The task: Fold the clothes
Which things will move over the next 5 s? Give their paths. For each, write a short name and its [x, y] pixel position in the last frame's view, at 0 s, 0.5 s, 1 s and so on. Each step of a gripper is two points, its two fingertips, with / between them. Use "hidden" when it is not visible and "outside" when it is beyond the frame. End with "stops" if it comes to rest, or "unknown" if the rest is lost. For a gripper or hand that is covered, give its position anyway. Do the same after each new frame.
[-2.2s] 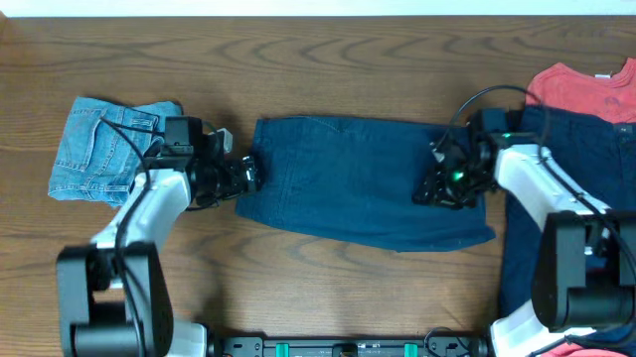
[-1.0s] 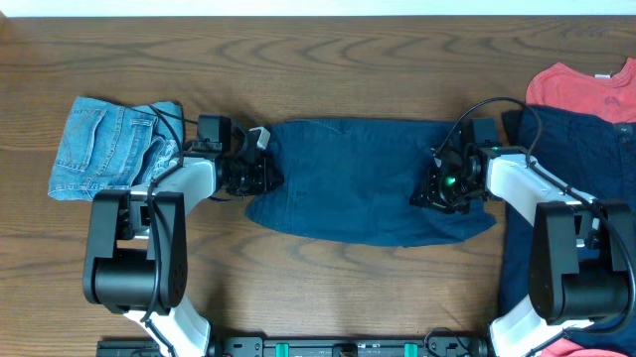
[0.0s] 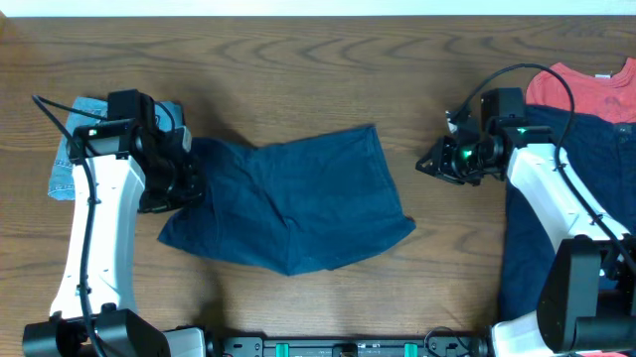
navy blue shorts: [288, 202] [280, 206] [322, 205] [334, 205] [336, 207] [338, 208] [339, 207] [346, 210] [350, 213] [355, 214] [359, 212]
robot's left gripper: [199, 197]/[200, 196] [194, 182]/[195, 182] [284, 171]/[286, 171] [298, 181]/[299, 181] [290, 182]/[292, 182] [289, 181]/[290, 181] [291, 178]/[292, 178] [324, 186]/[325, 186] [356, 191]/[360, 192] [346, 175]/[372, 177] [327, 181]/[328, 181]
robot's right gripper: [419, 165]/[425, 168] [420, 167]/[428, 169] [424, 169]/[432, 171] [413, 187]/[415, 187] [401, 194]/[401, 194] [402, 201]/[402, 201] [404, 203]/[404, 203] [401, 200]/[401, 200] [401, 200]/[401, 200] [398, 202]/[408, 203] [426, 182]/[434, 182]

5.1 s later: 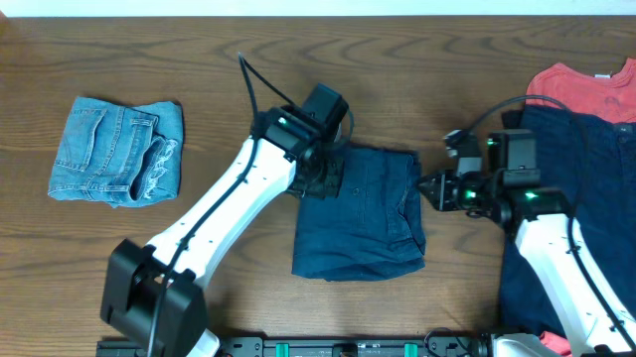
navy blue shorts: [360, 212] [364, 210] [369, 208] [372, 206] [372, 206] [372, 206] [372, 206] [373, 205] [377, 200] [382, 199] [384, 190]
robot's left gripper: [325, 189]/[326, 189] [322, 217]/[323, 217] [324, 216]/[325, 216] [325, 213]/[327, 213] [341, 222]/[347, 223] [325, 261]/[326, 261] [312, 253]/[313, 253] [349, 145]/[350, 146] [319, 151]/[320, 152] [302, 146]/[307, 147] [350, 207]/[351, 208]
robot's right gripper: [418, 183]/[424, 183] [408, 200]/[408, 200] [417, 184]/[427, 187] [407, 227]/[410, 227] [416, 252]/[417, 253] [415, 252]/[417, 253] [425, 223]/[429, 225] [415, 160]/[416, 161] [420, 173]/[420, 173] [431, 178]/[436, 179] [416, 249]/[416, 249]

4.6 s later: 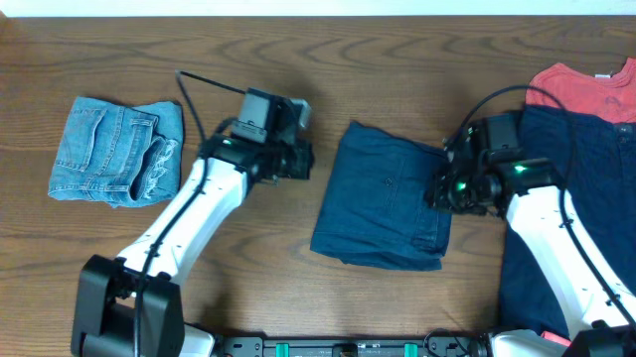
navy blue shorts: [384, 198] [384, 188] [402, 163] [412, 152] [429, 148] [440, 146] [440, 148] [411, 176] [394, 193] stops
robot's left gripper: [311, 158]/[315, 158] [350, 211]/[351, 212] [343, 202]/[347, 203] [343, 199]/[349, 201] [342, 182]/[351, 185] [341, 181]/[351, 185] [334, 189]/[345, 193] [297, 183]/[308, 184] [340, 186]/[344, 187] [335, 205]/[336, 205] [296, 187]/[297, 187]
robot's right gripper: [426, 195]/[428, 195] [413, 244]/[413, 244] [457, 141]/[460, 144] [393, 202]/[396, 203] [477, 193]/[479, 194] [442, 145]/[446, 146] [418, 165]/[421, 165] [377, 212]/[378, 212] [410, 159]/[414, 159] [415, 248]/[416, 249] [429, 252]/[432, 253]

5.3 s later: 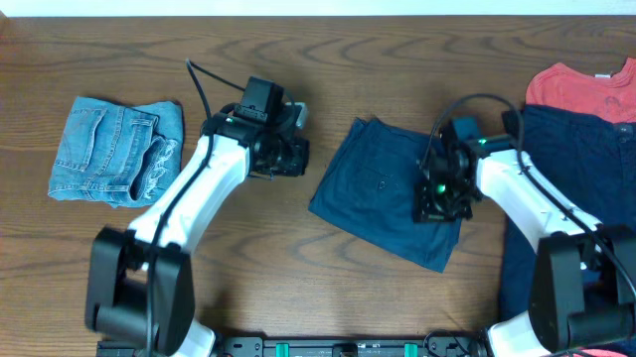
navy blue shorts: [394, 193] [394, 193] [364, 179] [336, 166] [336, 166] [338, 167] [338, 178] [338, 178] [339, 179] [346, 186] [346, 196]
robot's left gripper: [306, 164]/[308, 164] [353, 208]/[354, 208] [310, 159]/[310, 159] [294, 148]/[295, 147] [314, 217]/[315, 217] [296, 213]/[298, 212] [260, 180]/[266, 179] [255, 190]/[273, 186] [272, 232]/[302, 212] [304, 228]/[328, 202] [319, 215]/[320, 214]
robot's right gripper: [415, 221]/[419, 221] [444, 150]/[449, 152] [432, 149]/[432, 149] [405, 188]/[405, 188] [398, 150]/[400, 150] [375, 201]/[375, 201] [358, 219]/[358, 219] [366, 156]/[368, 156] [354, 201]/[355, 201] [352, 209]/[353, 209] [349, 220]/[349, 220]

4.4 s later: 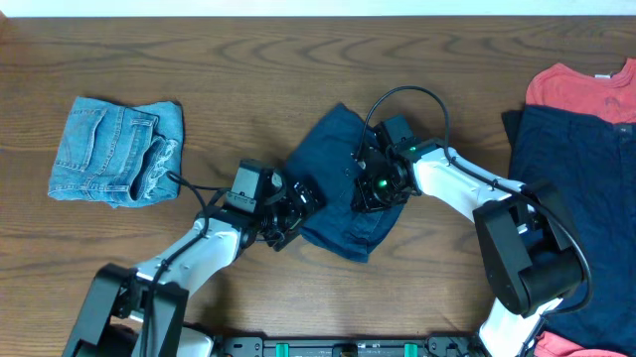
navy blue shorts: [346, 184] [346, 195] [347, 203] [350, 202] [354, 201] [329, 196] [246, 104] [150, 101] [127, 137] [122, 144] [125, 145]
robot's left gripper: [301, 231]/[327, 205] [320, 213]/[321, 212] [301, 228]/[304, 224] [303, 229]/[324, 213] [324, 220]/[329, 216] [313, 227]/[314, 226] [226, 107]/[227, 105] [113, 111]/[114, 109] [104, 167]/[115, 140] [52, 178]/[64, 148] [112, 133]/[113, 133]
robot's right gripper: [352, 209]/[353, 209] [348, 219]/[348, 219] [349, 207]/[350, 207] [353, 213]/[353, 213] [353, 213]/[353, 212] [375, 199]/[376, 199] [394, 160]/[396, 159] [394, 161]/[396, 160] [394, 161]/[396, 161] [397, 162]/[400, 162] [400, 161]/[404, 161]

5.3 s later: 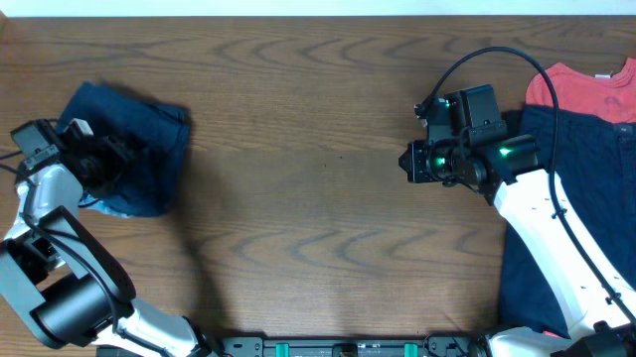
robot's left gripper: [118, 167]/[133, 151] [137, 144]/[159, 123] [171, 172]/[226, 179] [149, 208]/[212, 215] [149, 208]/[212, 215] [148, 208]/[212, 215] [149, 208]/[212, 215] [149, 208]/[212, 215] [149, 208]/[212, 215] [149, 208]/[212, 215] [138, 194]/[205, 202]
robot's right gripper: [401, 161]/[404, 161] [405, 160]/[406, 160] [428, 170]/[467, 157] [433, 197]/[490, 176] [433, 197]/[490, 177] [437, 186]/[498, 157] [437, 193]/[496, 168] [443, 202]/[501, 185] [435, 211]/[487, 194] stops

